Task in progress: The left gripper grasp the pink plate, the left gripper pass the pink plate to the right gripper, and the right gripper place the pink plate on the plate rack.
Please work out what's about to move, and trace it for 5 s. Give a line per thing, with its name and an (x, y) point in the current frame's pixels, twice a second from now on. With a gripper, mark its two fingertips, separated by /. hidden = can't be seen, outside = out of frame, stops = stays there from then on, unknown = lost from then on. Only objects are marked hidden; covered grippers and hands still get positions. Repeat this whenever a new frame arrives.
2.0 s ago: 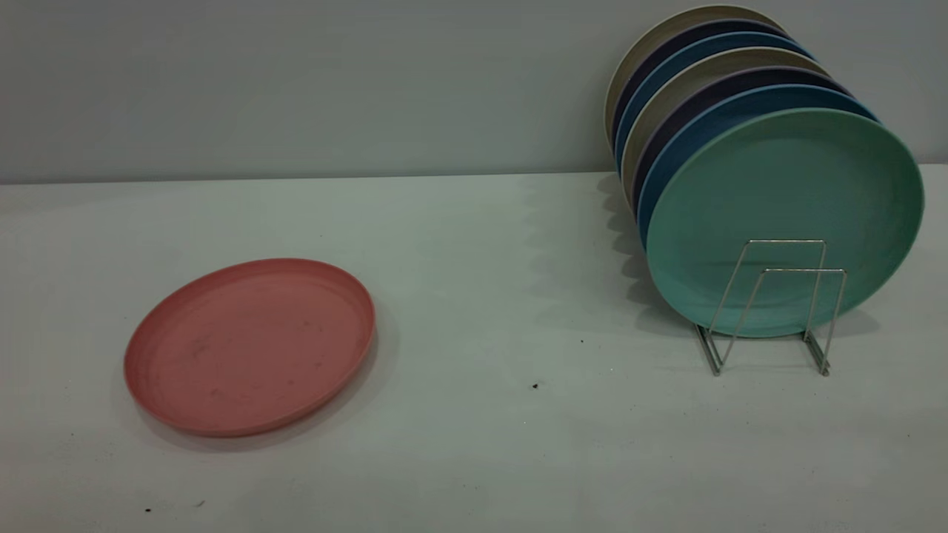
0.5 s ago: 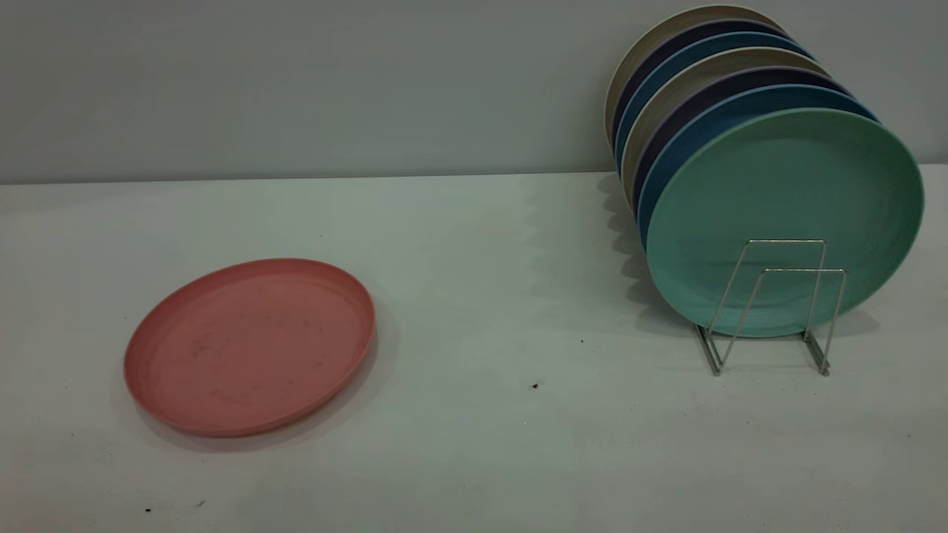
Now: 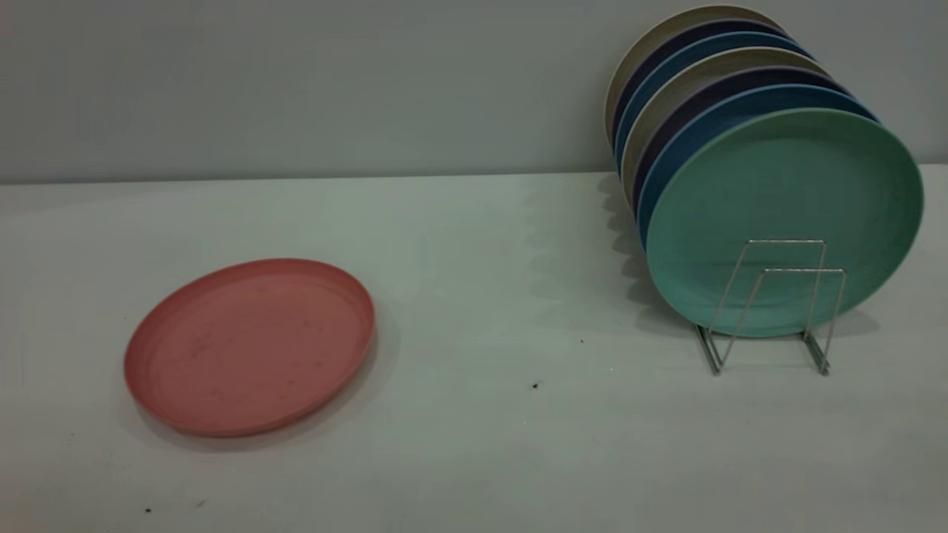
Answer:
pink plate: (250, 346) (250, 346) (250, 346) (250, 346) (250, 346) (250, 346) (252, 340) (261, 315) (278, 238) (383, 243) (458, 253)
robot's left gripper: outside outside (8, 251)/(75, 219) (56, 346)/(116, 312) (77, 387)/(129, 346) (116, 403)/(156, 367) (140, 400)/(168, 373) (153, 388)/(154, 387) (153, 262)/(154, 261) (266, 269)/(267, 268) (337, 272)/(338, 271)
robot's right gripper: outside outside (940, 105)/outside (887, 111)/outside (884, 120)/(947, 118) (887, 119)/outside (888, 113)/outside (877, 108)/(939, 111) (808, 115)/(856, 131) (660, 171)/(700, 188) (616, 215)/(655, 234)

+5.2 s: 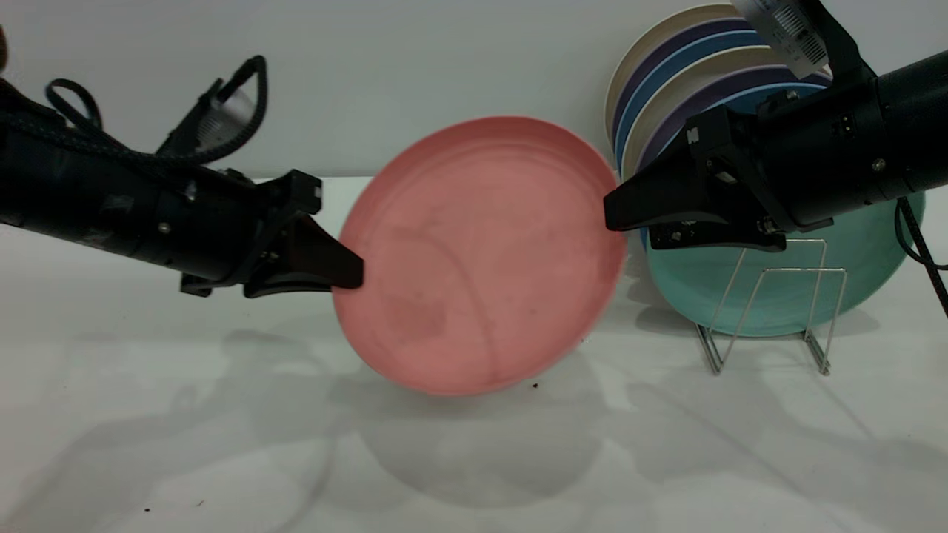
pink plate: (480, 256) (517, 246) (534, 230) (544, 233) (573, 252) (656, 261) (772, 278) (816, 194) (809, 126) (806, 140) (804, 178)
robot's left gripper: (356, 275)/(357, 274) (387, 269)/(388, 268) (399, 258)/(399, 257) (400, 257)/(405, 253) (325, 259)/(379, 240) (189, 295)/(239, 284) (128, 296)/(180, 281) stops
robot's right gripper: (613, 211)/(651, 231) (612, 209)/(650, 230) (606, 202)/(639, 224) (617, 213)/(627, 221) (641, 229)/(649, 232) (719, 201)/(725, 196) (825, 223)/(826, 212) (862, 93)/(862, 82) (865, 14)/(866, 2) (840, 64)/(840, 53) (832, 116)/(831, 106)

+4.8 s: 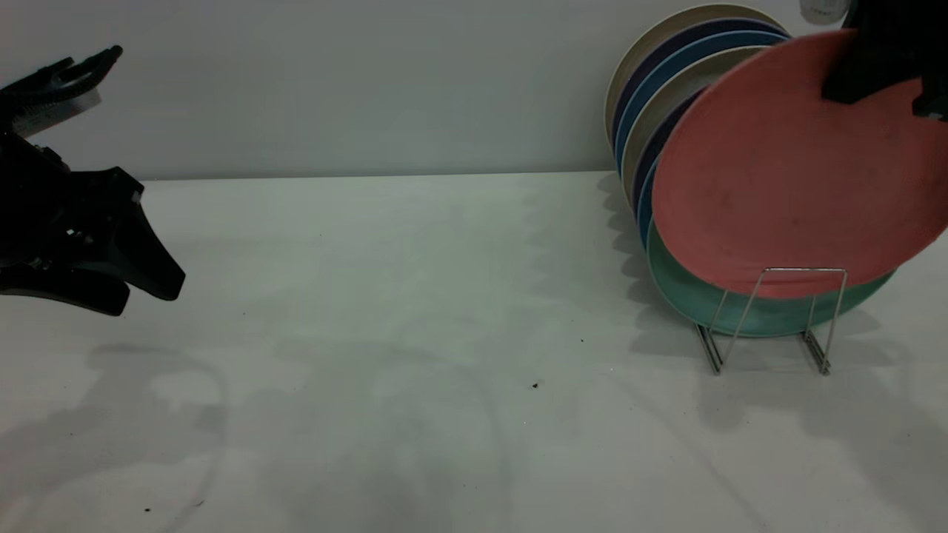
pink plate: (804, 164) (803, 197) (802, 230) (801, 249) stops
robot's left gripper: (126, 292)/(178, 278) (126, 292)/(178, 278) (126, 292)/(178, 278) (103, 301)/(158, 289) outside/(22, 235) outside outside outside outside outside outside
robot's right gripper: (837, 93)/(837, 82) (818, 153)/(817, 143) (815, 180)/(817, 134) (864, 101)/(923, 64) outside outside outside outside outside stops

